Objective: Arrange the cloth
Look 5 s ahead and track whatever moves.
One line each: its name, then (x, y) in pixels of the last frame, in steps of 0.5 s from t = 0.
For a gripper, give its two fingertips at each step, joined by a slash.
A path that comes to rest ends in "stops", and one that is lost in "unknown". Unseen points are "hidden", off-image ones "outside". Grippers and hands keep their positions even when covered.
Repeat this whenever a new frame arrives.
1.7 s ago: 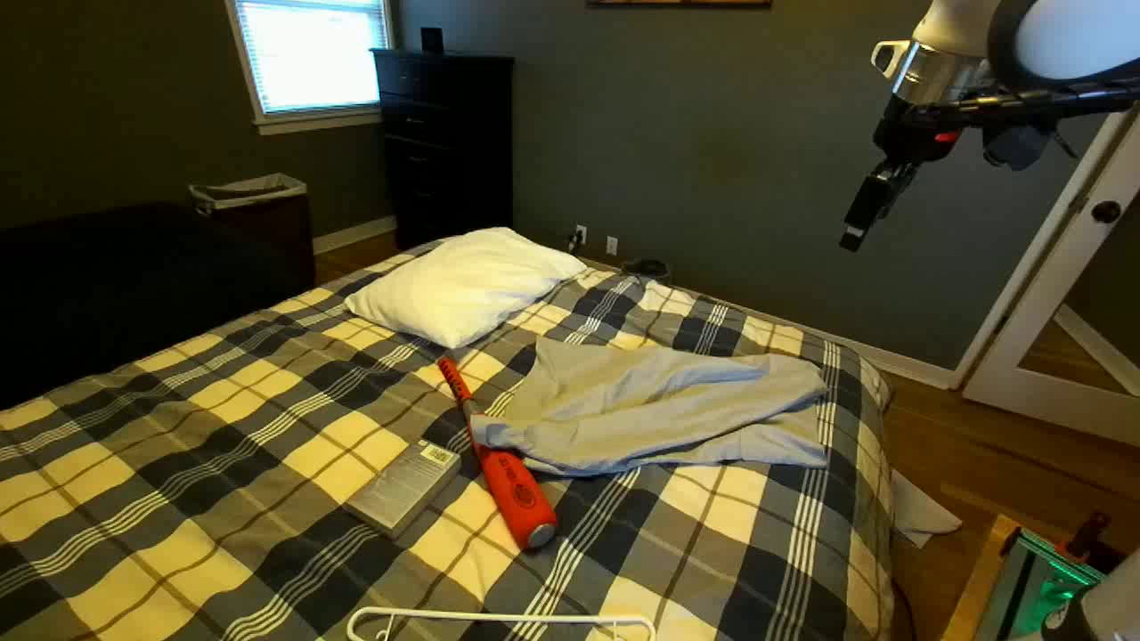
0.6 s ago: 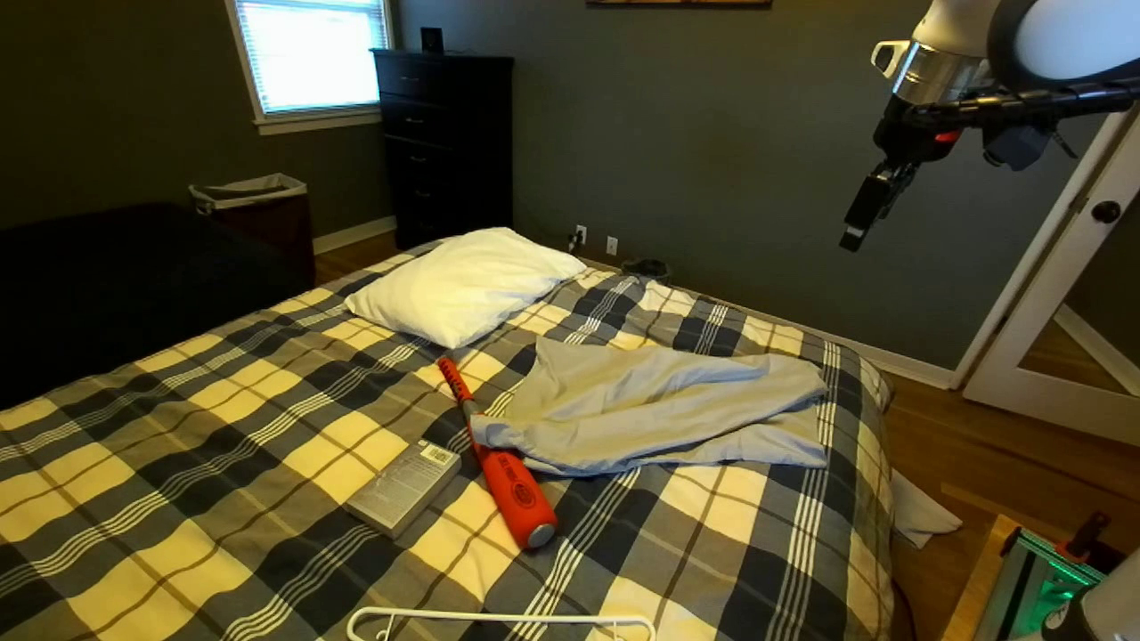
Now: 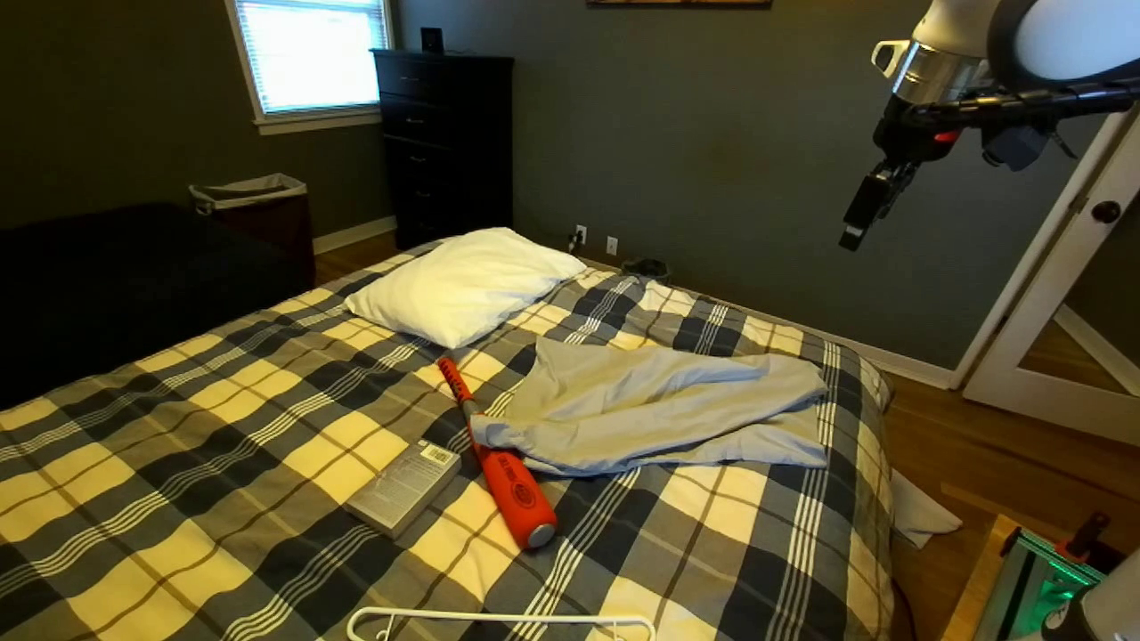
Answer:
gripper: (876, 215)/(849, 246) (883, 244)/(849, 275) (917, 334)/(893, 368) (912, 327)/(889, 361) (886, 339)/(873, 375) (865, 336)/(864, 373) (856, 331)/(856, 368) (826, 367)/(832, 407) (829, 403)/(842, 443) (810, 410)/(821, 442) (805, 405)/(815, 443)

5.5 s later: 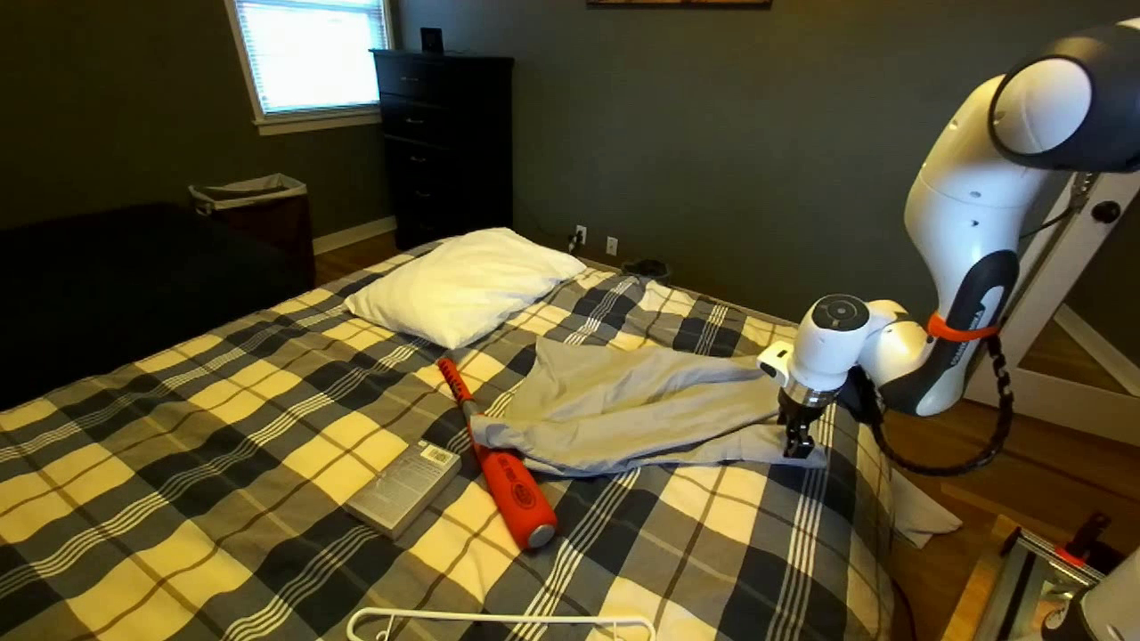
light grey cloth: (655, 408) (655, 409) (654, 411) (662, 432) (672, 462) (680, 478) stops
gripper: (780, 424)/(788, 454) (772, 461)/(777, 483) (766, 467)/(766, 468) (780, 538)/(781, 539) (834, 625)/(837, 627) (805, 582)/(843, 609) (770, 433)/(809, 479) (795, 369)/(819, 412) (820, 372)/(844, 410) stops

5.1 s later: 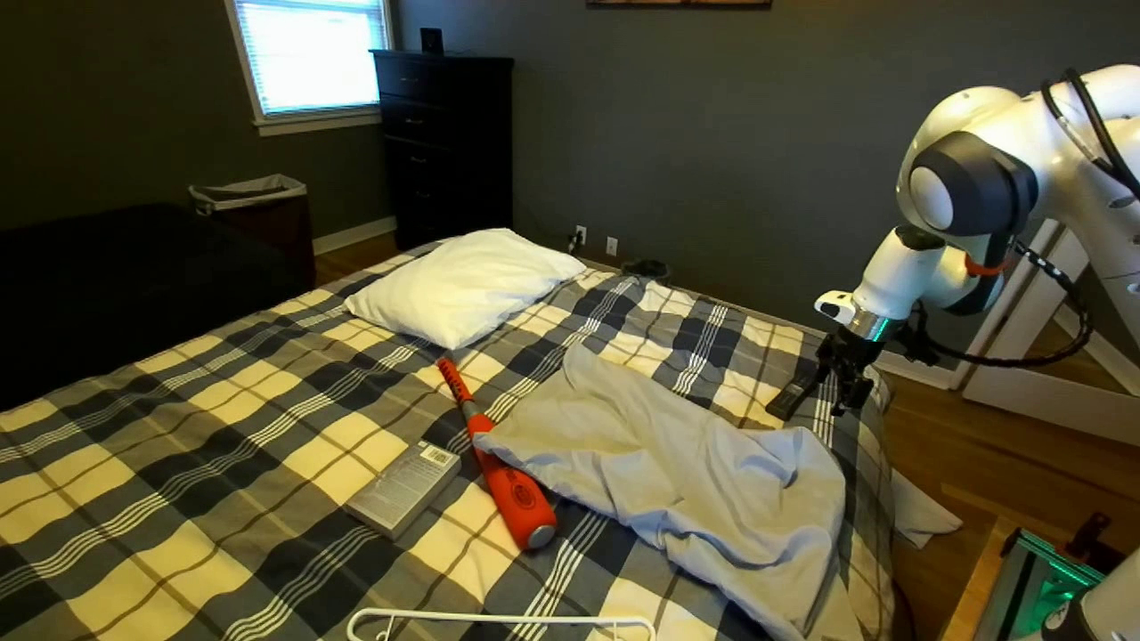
light grey cloth: (682, 481) (682, 481) (682, 481) (682, 481) (716, 463) (730, 463) stops
gripper: (818, 383)/(836, 413) (805, 407)/(823, 436) (801, 434)/(812, 452) (803, 438)/(804, 440) (891, 390)/(891, 390) (943, 374)/(939, 385) (881, 367)/(880, 391) (788, 388)/(803, 418) (763, 383)/(782, 414) (696, 341)/(695, 368) (700, 312)/(688, 334)

